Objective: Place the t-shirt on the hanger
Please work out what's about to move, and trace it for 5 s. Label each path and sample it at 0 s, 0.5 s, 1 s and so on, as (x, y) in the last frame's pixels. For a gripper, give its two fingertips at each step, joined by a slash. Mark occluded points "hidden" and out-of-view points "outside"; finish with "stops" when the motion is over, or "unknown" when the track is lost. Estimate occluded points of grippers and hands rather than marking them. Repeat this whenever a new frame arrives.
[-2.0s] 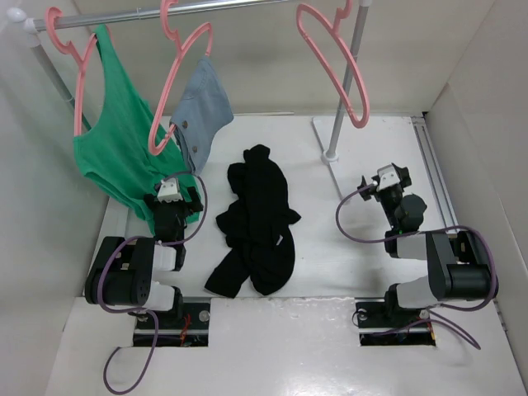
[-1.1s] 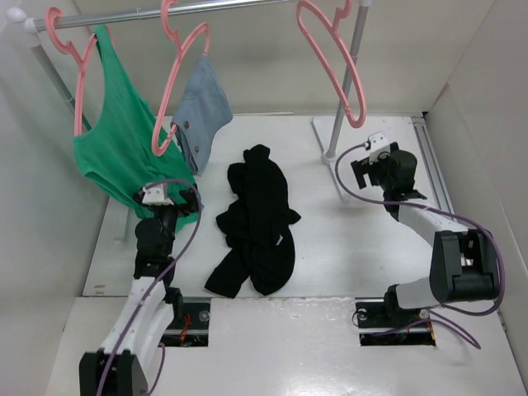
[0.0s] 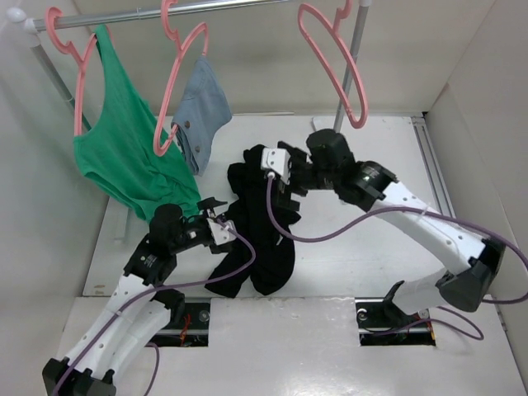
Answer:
pink plastic hanger: (334, 59) (335, 60) (333, 58) (331, 57) (326, 55) (311, 56) (310, 152) (337, 179) (340, 204) (339, 223) (332, 231)
robot's left gripper: (227, 202)/(237, 231) (232, 195)/(243, 223) (234, 191)/(245, 218) (234, 191)/(244, 218) (234, 191)/(244, 217) (237, 192)/(246, 211) (263, 191)/(269, 216) (274, 198)/(276, 217) (268, 202)/(268, 204) (267, 191)/(268, 192) (269, 189)/(270, 191)
robot's right gripper: (270, 199)/(274, 165) (296, 116)/(325, 69) (332, 38)/(365, 14) (332, 55)/(341, 49) (334, 58)/(335, 57) (324, 58)/(325, 57) (323, 156)/(324, 155) (347, 182)/(348, 182) (349, 206)/(350, 205) (351, 225)/(352, 224) (345, 234)/(346, 233)

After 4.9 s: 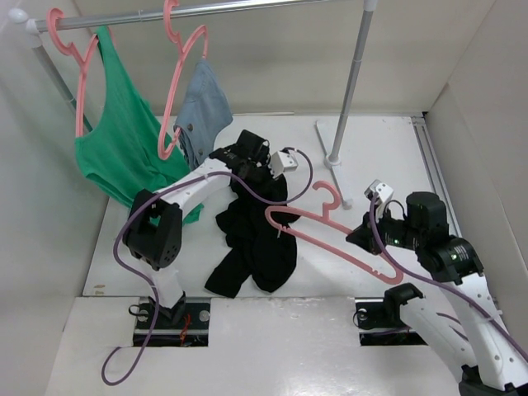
black t-shirt: (257, 224) (259, 220) (263, 204) (266, 188) (266, 190) (267, 192) (267, 193) (267, 191) (267, 190) (268, 189) (287, 192)
pink plastic hanger: (333, 235) (327, 209) (318, 178) (309, 163) (308, 170) (309, 168) (311, 163) (313, 151) (314, 141) (316, 139) (311, 151)
robot's left gripper: (269, 189)/(270, 191) (281, 171)/(282, 173) (293, 150)/(294, 153) (281, 153)/(280, 177) (266, 128)/(268, 163) (270, 148)/(269, 161) (271, 150)/(275, 161) (271, 145)/(278, 153) (275, 139)/(282, 146) (277, 137)/(285, 144) (268, 144)/(275, 152)
robot's right gripper: (346, 236)/(346, 236) (337, 216)/(338, 215) (323, 177)/(324, 177) (317, 172)/(318, 171) (319, 179)/(319, 178) (319, 183)/(320, 182) (324, 158)/(350, 136) (326, 165)/(350, 151) (300, 179)/(318, 172) (296, 183)/(310, 180) (353, 179)/(353, 179)

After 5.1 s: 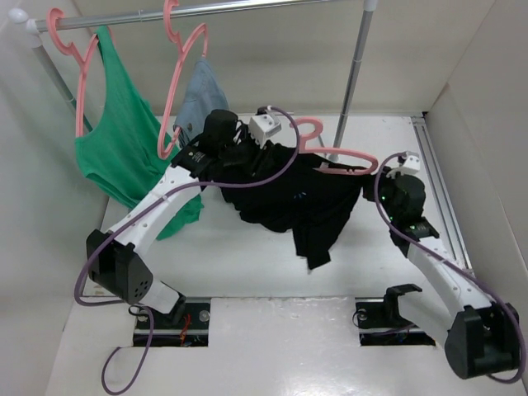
black t-shirt: (292, 192) (296, 193) (291, 196) (288, 198) (288, 197) (287, 193) (303, 186) (327, 179) (340, 159) (338, 137) (331, 125)
pink plastic hanger: (309, 154) (306, 160) (303, 173) (303, 180) (302, 178) (302, 175) (327, 155) (345, 142) (355, 121) (354, 95) (347, 77)
robot's left gripper: (266, 153)/(273, 161) (262, 153)/(267, 162) (262, 156)/(266, 167) (271, 161)/(274, 172) (271, 164)/(274, 174) (269, 160)/(272, 170) (272, 131)/(278, 140) (243, 110)/(261, 127) (267, 149)/(283, 171) (270, 146)/(289, 169) (310, 160)/(323, 187)
robot's right gripper: (364, 178)/(364, 178) (372, 172)/(372, 172) (345, 170)/(347, 169) (326, 173)/(337, 151) (315, 198)/(319, 184) (310, 186)/(310, 186) (346, 162)/(347, 162) (371, 161)/(371, 160) (374, 139)/(374, 138) (387, 99)/(388, 98) (357, 101)/(358, 100)

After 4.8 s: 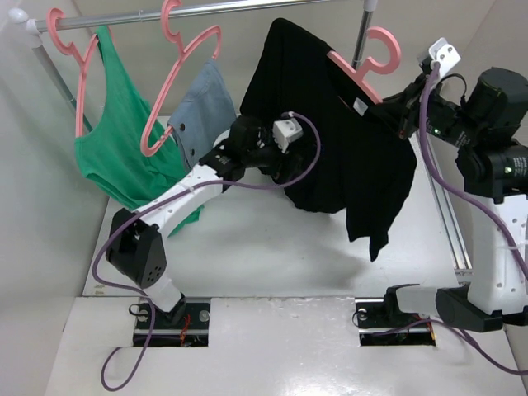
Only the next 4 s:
black t-shirt: (333, 127) (329, 124) (326, 111) (321, 99) (320, 100) (324, 108) stops
pink plastic hanger: (350, 83) (343, 70) (340, 52) (336, 39) (334, 40) (336, 47) stops
robot's left gripper: (290, 151)/(306, 176) (326, 172)/(327, 174) (317, 177)/(321, 195) (302, 167)/(310, 190) (297, 170)/(304, 193) (281, 158)/(292, 181) (253, 172)/(271, 191) (219, 201)/(245, 211) (213, 199)/(241, 206)
robot's right gripper: (372, 104)/(373, 103) (352, 92)/(353, 92) (354, 64)/(355, 63) (350, 45)/(351, 44) (339, 53)/(341, 53) (366, 80)/(406, 62) (338, 168)/(365, 145) (328, 228)/(351, 217) (331, 234)/(355, 228)

